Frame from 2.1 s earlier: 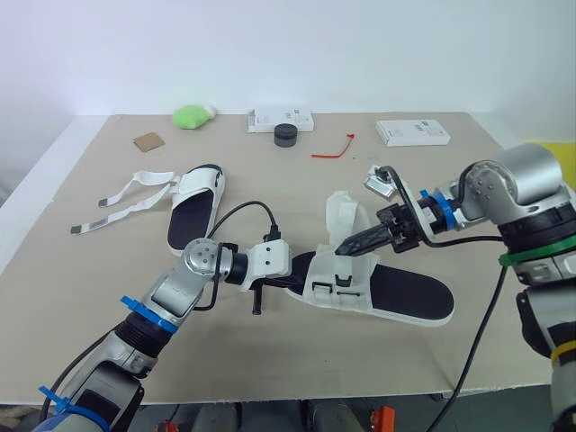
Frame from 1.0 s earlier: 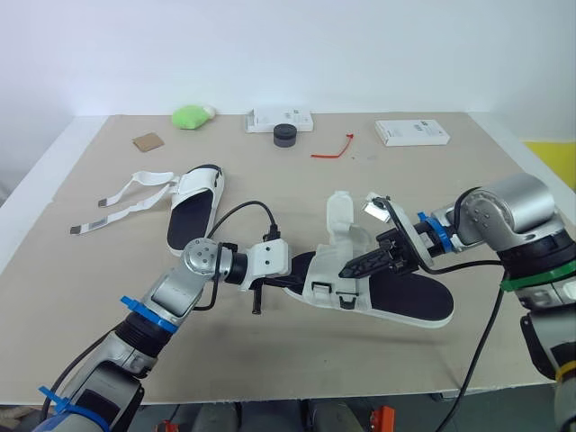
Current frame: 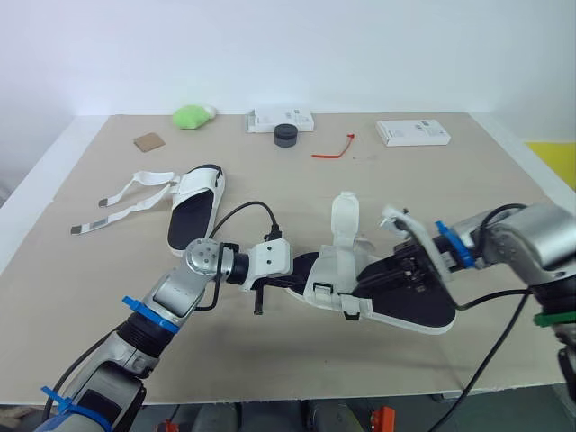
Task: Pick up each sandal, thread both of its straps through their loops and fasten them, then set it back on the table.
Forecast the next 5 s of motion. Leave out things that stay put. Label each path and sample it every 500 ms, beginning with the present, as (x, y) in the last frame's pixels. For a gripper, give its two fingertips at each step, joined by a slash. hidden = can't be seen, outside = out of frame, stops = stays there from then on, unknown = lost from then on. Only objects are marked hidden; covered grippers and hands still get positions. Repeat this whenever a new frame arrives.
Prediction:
right gripper: (352, 293)/(356, 279) (392, 330)/(383, 305) (359, 336)/(367, 307) (347, 328)/(359, 303) (346, 320)/(349, 313) (346, 325)/(348, 320) (351, 325)/(353, 321) (357, 325)/(359, 320) (361, 328)/(363, 323) (355, 346)/(355, 341) (348, 359)/(348, 354)

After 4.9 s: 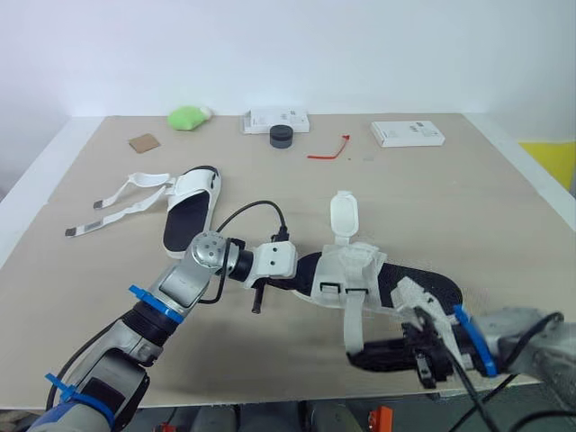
right gripper: (349, 361)/(349, 355) (342, 351)/(343, 347) (337, 257)/(338, 253) (337, 237)/(338, 234) (337, 229)/(339, 226) (337, 222)/(339, 219) (338, 216)/(341, 214) (344, 218)/(347, 224) (350, 219)/(353, 233) (351, 212)/(358, 227) (349, 200)/(361, 212)

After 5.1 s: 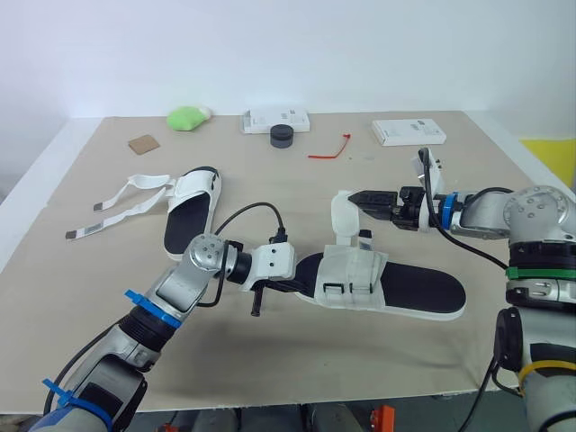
white and black sandal: (374, 283) (373, 283) (376, 297) (381, 321) (385, 328) (390, 337) (387, 326) (377, 302) (368, 282) (363, 277) (358, 272)
left gripper: (306, 286)/(303, 293) (306, 286)/(303, 293) (306, 284)/(303, 291) (308, 282)/(305, 290) (311, 284)/(308, 291) (311, 286)/(308, 291) (311, 288)/(309, 293) (311, 292)/(309, 297) (310, 293)/(308, 299) (305, 283)/(302, 289) (299, 274)/(296, 279)
right gripper: (348, 198)/(362, 209) (332, 202)/(320, 222) (335, 244)/(341, 247) (340, 305)/(341, 293) (357, 320)/(355, 292) (393, 351)/(385, 312) (400, 349)/(391, 306) (388, 325)/(382, 283) (378, 303)/(374, 263) (376, 295)/(371, 254) (374, 287)/(369, 246)

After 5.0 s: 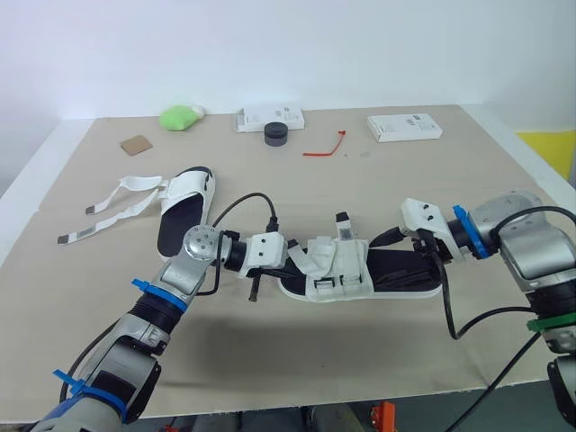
right gripper: (374, 287)/(369, 246) (382, 268)/(381, 229) (313, 193)/(318, 194) (305, 263)/(310, 261) (295, 253)/(298, 251) (292, 251)/(295, 250) (288, 256)/(291, 257) (291, 257)/(294, 255) (304, 249)/(307, 246) (321, 242)/(323, 234) (341, 242)/(337, 218)

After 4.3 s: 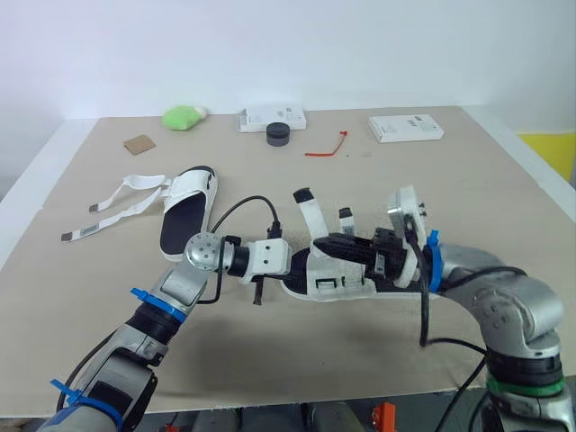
left gripper: (301, 274)/(298, 280) (301, 276)/(298, 282) (301, 278)/(298, 284) (301, 281)/(299, 287) (302, 284)/(300, 290) (303, 284)/(300, 291) (300, 280)/(298, 289) (299, 277)/(298, 288) (305, 279)/(305, 289) (308, 281)/(307, 291) (309, 282)/(308, 291)
right gripper: (313, 242)/(317, 240) (333, 242)/(331, 224) (353, 242)/(346, 208) (393, 301)/(395, 242) (341, 332)/(355, 311) (305, 334)/(316, 329) (308, 313)/(315, 309) (320, 247)/(325, 245) (326, 247)/(329, 245) (325, 263)/(328, 259) (325, 268)/(328, 264)

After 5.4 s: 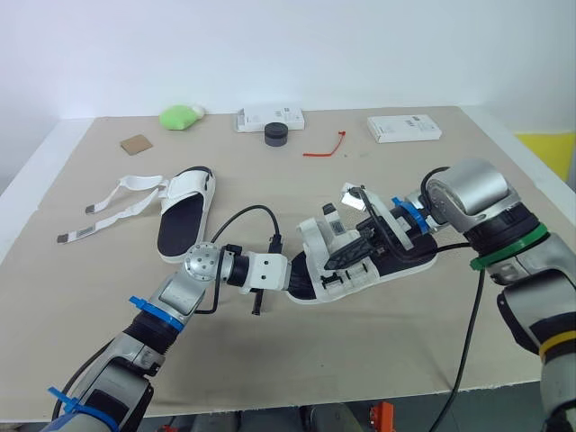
right gripper: (324, 268)/(327, 265) (327, 266)/(329, 262) (327, 267)/(330, 263) (326, 269)/(329, 266) (326, 268)/(329, 265) (329, 267)/(332, 264) (328, 261)/(330, 258) (325, 257)/(328, 254) (325, 257)/(327, 255) (326, 266)/(328, 262) (329, 270)/(332, 267)

